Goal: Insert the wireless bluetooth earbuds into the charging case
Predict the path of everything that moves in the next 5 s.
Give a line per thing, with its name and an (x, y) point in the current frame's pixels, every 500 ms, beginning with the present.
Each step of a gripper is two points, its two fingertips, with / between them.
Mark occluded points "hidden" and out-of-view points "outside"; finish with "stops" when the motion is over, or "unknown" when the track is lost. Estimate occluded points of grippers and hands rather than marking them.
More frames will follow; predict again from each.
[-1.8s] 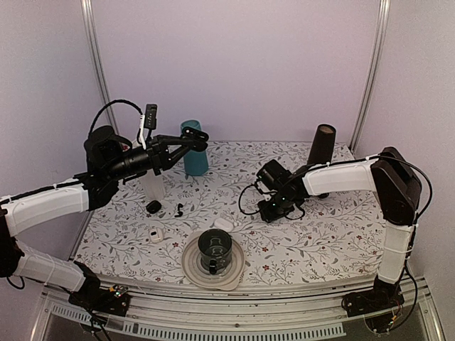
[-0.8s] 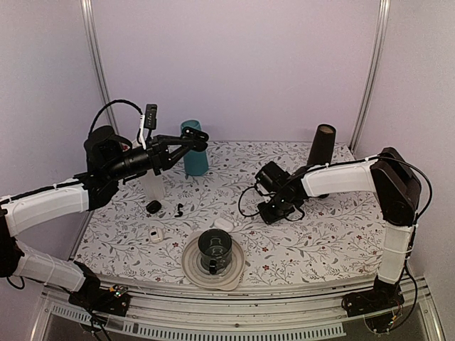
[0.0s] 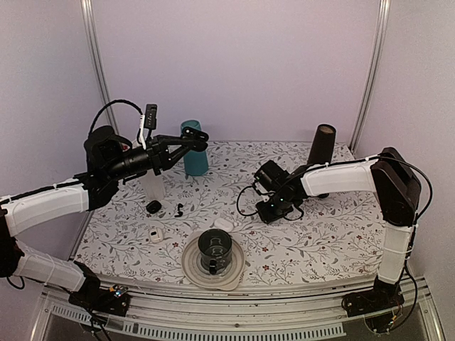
black oval charging case: (195, 139) (195, 139) (195, 139) (195, 139) (195, 139) (202, 149) (211, 160) (219, 169) (224, 169) stops
black earbud: hidden hidden hidden hidden hidden hidden (259, 172) (246, 173) (237, 173) (235, 171) (233, 170)
robot's left gripper: (190, 141)/(192, 143) (190, 141)/(192, 143) (190, 141)/(192, 143) (190, 141)/(192, 143) (190, 141)/(192, 143) (197, 152)/(199, 154) (206, 161)/(207, 164) (213, 170)/(212, 173) (219, 171)/(217, 175) stops
robot's right gripper: (263, 219)/(268, 216) (264, 219)/(269, 217) (265, 218)/(270, 216) (267, 217)/(272, 215) (270, 214)/(271, 214) (267, 195)/(268, 195) (260, 171)/(260, 171) (247, 171)/(247, 171) (237, 171)/(237, 171) (233, 173)/(233, 172) (231, 169)/(232, 169)

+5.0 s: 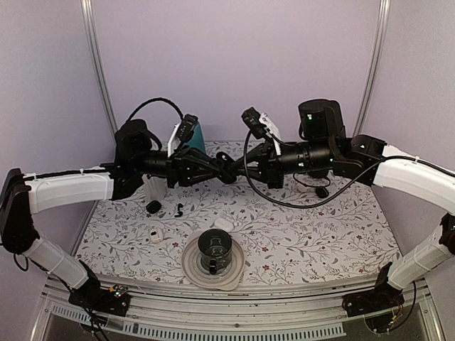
black oval charging case: (226, 167) (225, 165) (225, 163) (225, 161) (224, 160) (223, 160) (220, 161) (220, 158) (221, 156) (221, 153) (227, 159)
robot's left gripper: (222, 169)/(219, 173) (222, 166)/(219, 170) (221, 163)/(219, 167) (220, 162)/(218, 166) (220, 162)/(218, 166) (217, 159)/(215, 163) (217, 159)/(215, 163) (217, 156)/(216, 159) (219, 153)/(218, 156) (220, 152)/(219, 155) (216, 152)/(217, 160)
robot's right gripper: (231, 169)/(232, 168) (228, 169)/(230, 166) (229, 169)/(231, 164) (230, 168)/(235, 160) (239, 151)/(248, 141) (238, 153)/(249, 147) (237, 157)/(246, 153) (233, 157)/(237, 152) (227, 162)/(229, 159) (226, 160)/(228, 158) (232, 164)/(233, 163)

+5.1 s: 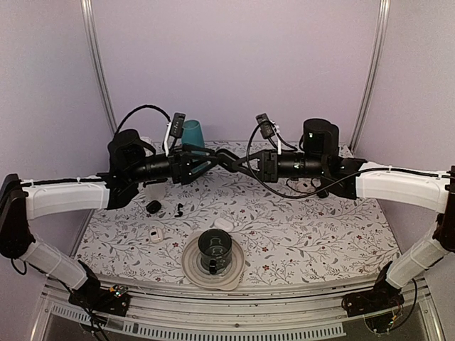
black oval charging case: (227, 160) (256, 165) (266, 192) (271, 196) stops
white ribbed vase: (149, 169) (149, 169) (149, 169) (149, 169) (149, 169) (149, 169) (149, 169) (149, 167) (149, 164) (148, 162) (148, 159)
robot's left gripper: (214, 152)/(217, 160) (197, 154)/(206, 160) (184, 163)/(200, 165) (166, 172)/(184, 168) (155, 182)/(174, 174) (141, 196)/(162, 185) (140, 204)/(163, 195) (142, 207)/(164, 199) (143, 210)/(161, 203) (145, 209)/(162, 203) (150, 206)/(164, 201)
robot's right gripper: (234, 165)/(236, 164) (260, 169)/(263, 169) (268, 195)/(272, 197) (272, 197)/(276, 199) (273, 195)/(286, 200) (276, 180)/(293, 184) (276, 176)/(293, 180) stops

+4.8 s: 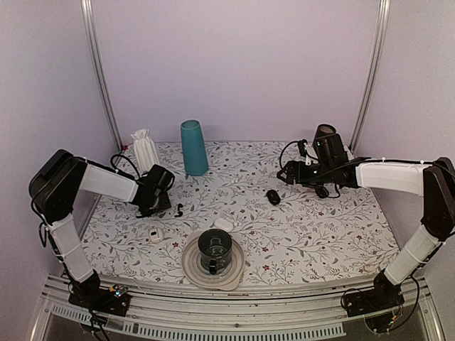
black rounded rectangular charging case: hidden hidden hidden hidden (201, 165) (219, 166) (233, 175) (242, 182) (242, 182) (242, 180) (243, 174)
robot's left gripper: (149, 206)/(163, 201) (152, 206)/(166, 202) (154, 205)/(169, 202) (161, 190)/(175, 188) (187, 163)/(199, 164) (220, 162)/(227, 168) (236, 167)/(245, 177) (238, 173)/(248, 186) (239, 173)/(249, 186) (237, 172)/(252, 192) (227, 178)/(235, 192)
robot's right gripper: (278, 175)/(295, 179) (278, 175)/(295, 179) (278, 174)/(295, 178) (276, 173)/(293, 176) (265, 166)/(279, 170) (254, 156)/(260, 160) (242, 160)/(250, 165) (239, 175)/(245, 178) (240, 180)/(242, 181) (240, 179)/(242, 180) (245, 171)/(247, 170)

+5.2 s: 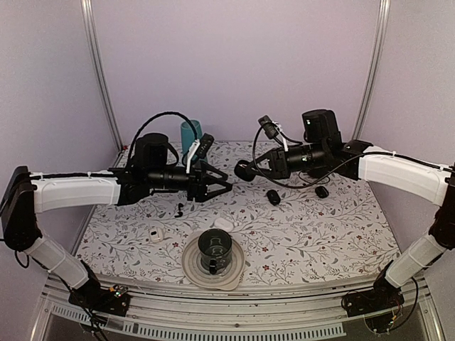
black rounded rectangular charging case: (245, 170) (242, 176) (242, 171) (242, 162) (242, 153) (243, 149) (244, 146) (244, 146) (245, 151) (241, 154) (238, 159)
robot's left gripper: (227, 178)/(231, 187) (232, 175)/(231, 181) (237, 180)/(237, 182) (239, 178)/(239, 181) (236, 159)/(236, 161) (239, 148)/(239, 149) (241, 148)/(241, 150) (241, 149)/(243, 153) (234, 147)/(240, 156) (232, 147)/(237, 155) (227, 139)/(232, 144)
robot's right gripper: (246, 170)/(248, 169) (244, 177)/(245, 175) (243, 177)/(244, 175) (241, 176)/(243, 168) (255, 168)/(260, 157) (249, 152)/(250, 147) (248, 149)/(249, 146) (248, 150)/(248, 149) (248, 157)/(248, 155) (245, 160)/(245, 157) (244, 164)/(244, 161)

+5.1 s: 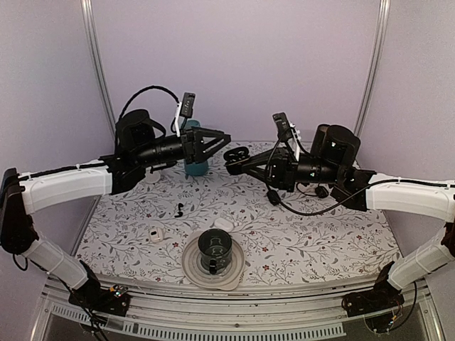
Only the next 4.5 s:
black rounded rectangular charging case: (237, 161) (238, 157) (241, 156) (244, 158) (245, 159) (247, 161) (247, 161) (248, 160) (247, 161) (244, 160)
robot's left gripper: (223, 135)/(229, 139) (219, 135)/(227, 138) (194, 152)/(209, 153) (183, 190)/(198, 191) (177, 206)/(188, 207) (174, 204)/(184, 205) (177, 205)/(185, 206) (180, 203)/(186, 203) (186, 196)/(191, 196) (194, 164)/(199, 164)
robot's right gripper: (243, 167)/(243, 164) (243, 166)/(243, 163) (247, 158)/(248, 156) (248, 164)/(249, 162) (250, 164)/(251, 162) (251, 166)/(252, 164) (252, 167)/(253, 165) (252, 166)/(253, 164) (253, 165)/(254, 163) (247, 167)/(249, 166)

